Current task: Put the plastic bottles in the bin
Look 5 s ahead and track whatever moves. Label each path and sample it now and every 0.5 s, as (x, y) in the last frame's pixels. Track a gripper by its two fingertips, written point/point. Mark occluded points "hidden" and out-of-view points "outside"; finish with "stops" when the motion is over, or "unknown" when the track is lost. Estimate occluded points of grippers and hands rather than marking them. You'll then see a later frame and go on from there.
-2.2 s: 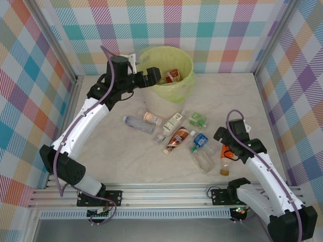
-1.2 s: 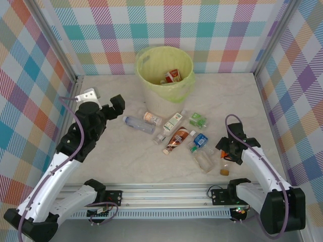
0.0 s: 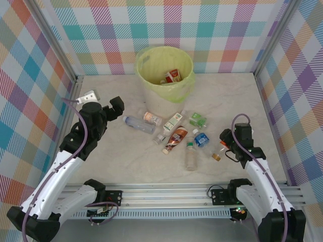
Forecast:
orange-label bottle: (226, 146) (212, 121) (195, 86) (189, 83) (183, 79) (177, 76) (172, 78) (170, 80) stops
robot's left gripper: (98, 106)/(116, 99) (99, 109)/(118, 101) (102, 116)/(119, 107) (101, 122)/(117, 113) (101, 124)/(117, 114) (102, 124)/(118, 115) (106, 125)/(121, 116) (113, 129)/(127, 118) (122, 134)/(135, 122) (131, 133)/(140, 119) (133, 133)/(140, 123)
robot's right gripper: (225, 134)/(233, 141) (210, 108)/(216, 112) (191, 73)/(196, 74) (170, 51)/(177, 52) (165, 55)/(173, 57) (171, 58)/(184, 59) (173, 63)/(187, 64) (189, 84)/(208, 83) (204, 105)/(223, 108) (204, 103)/(224, 107) (209, 102)/(228, 107)

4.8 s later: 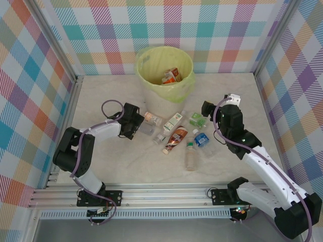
clear bluish bottle: (139, 126) (136, 129) (137, 129) (133, 125) (127, 106) (132, 85) (143, 65) (153, 53) (156, 71) (157, 79) (155, 80)
robot's left gripper: (133, 133)/(140, 120) (133, 133)/(140, 125) (135, 132)/(143, 126) (131, 127)/(138, 122) (125, 109)/(133, 105) (127, 84)/(134, 80) (137, 52)/(146, 51) (152, 53)/(161, 54) (153, 57)/(167, 61) (151, 58)/(169, 61) (141, 61)/(160, 61)
robot's right gripper: (208, 102)/(227, 107) (209, 102)/(228, 108) (209, 102)/(228, 108) (209, 103)/(228, 109) (209, 103)/(228, 108) (210, 103)/(229, 109) (213, 105)/(232, 111) (217, 109)/(235, 115) (214, 112)/(233, 118) (213, 113)/(232, 119) (209, 115)/(228, 121)

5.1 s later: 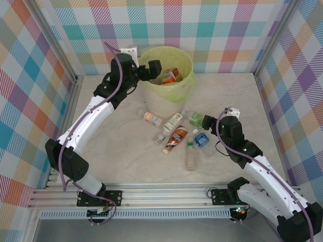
clear bottle with green neck band: (191, 155) (191, 155) (191, 155) (191, 155) (191, 154) (188, 145) (182, 130) (172, 89) (171, 64) (174, 64) (177, 77)
robot's left gripper: (140, 65)/(158, 63) (126, 81)/(143, 76) (119, 97)/(137, 91) (115, 103)/(131, 95) (114, 104)/(130, 95) (114, 106)/(129, 98) (114, 109)/(130, 101) (113, 110)/(129, 102) (107, 115)/(123, 107) (106, 119)/(121, 110) (106, 122)/(121, 112)
robot's right gripper: (208, 117)/(226, 122) (203, 123)/(220, 129) (189, 142)/(207, 145) (183, 153)/(199, 154) (184, 154)/(194, 154) (185, 148)/(194, 148) (178, 130)/(188, 129) (166, 90)/(176, 88) (167, 63)/(176, 62) (171, 64)/(181, 62) (170, 66)/(184, 64)

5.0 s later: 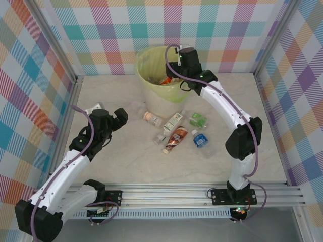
small peach-label bottle: (151, 118) (151, 118) (151, 118) (151, 118) (150, 118) (149, 119) (146, 122) (143, 130) (139, 136) (136, 130) (137, 111)
robot's left gripper: (106, 122)/(121, 112) (108, 124)/(123, 114) (116, 122)/(130, 113) (129, 130)/(142, 120) (140, 131)/(152, 120) (140, 127)/(152, 115) (128, 138)/(141, 127) (131, 135)/(142, 122) (135, 135)/(141, 126) (132, 129)/(139, 123) (129, 109)/(137, 106)
robot's right gripper: (170, 66)/(184, 64) (170, 65)/(186, 62) (180, 88)/(197, 84) (189, 108)/(207, 107) (192, 107)/(210, 108) (192, 107)/(210, 107) (191, 106)/(209, 106) (188, 107)/(206, 107) (191, 105)/(209, 106) stops

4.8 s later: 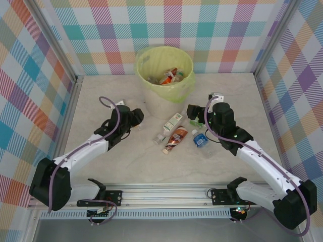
small peach-label bottle: (134, 121) (141, 97) (148, 73) (155, 49) (156, 69) (156, 76) stops
blue-label water bottle: (203, 143) (203, 143) (203, 143) (203, 143) (203, 143) (203, 143) (203, 143) (202, 140) (201, 132) (193, 96) (175, 59)
robot's left gripper: (131, 116)/(139, 112) (124, 86)/(133, 83) (135, 55)/(146, 55) (148, 54)/(159, 54) (145, 50)/(161, 51) (145, 60)/(164, 59) (136, 60)/(156, 59) (136, 77)/(154, 74) (117, 90)/(134, 85) (109, 108)/(126, 100) (113, 118)/(128, 110)
robot's right gripper: (191, 105)/(209, 107) (192, 105)/(210, 106) (195, 104)/(213, 107) (199, 106)/(217, 109) (199, 107)/(217, 110) (197, 116)/(216, 119) (195, 138)/(212, 140) (196, 146)/(209, 148) (196, 139)/(206, 140) (186, 101)/(196, 99) (169, 64)/(180, 60)

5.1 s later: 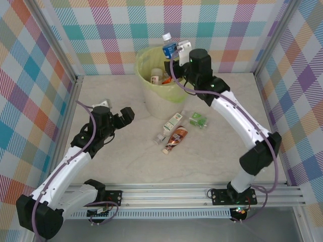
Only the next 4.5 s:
blue-label water bottle: (172, 54) (172, 55) (168, 63) (166, 65) stops
clear bottle with white and green label: (170, 127) (170, 127) (170, 127) (170, 127) (170, 127) (170, 127) (171, 126) (166, 132) (158, 128) (142, 119)
robot's left gripper: (114, 119)/(130, 111) (120, 122)/(135, 115) (125, 128)/(140, 122) (131, 131)/(146, 126) (148, 130)/(163, 128) (162, 126)/(174, 129) (166, 126)/(175, 129) (161, 131)/(169, 134) (153, 129)/(162, 132) (136, 122)/(145, 123)
robot's right gripper: (168, 61)/(180, 56) (168, 60)/(181, 55) (171, 65)/(189, 58) (178, 86)/(197, 81) (192, 106)/(210, 107) (196, 104)/(215, 106) (196, 106)/(215, 108) (196, 110)/(214, 113) (197, 116)/(215, 120) (197, 115)/(214, 120)

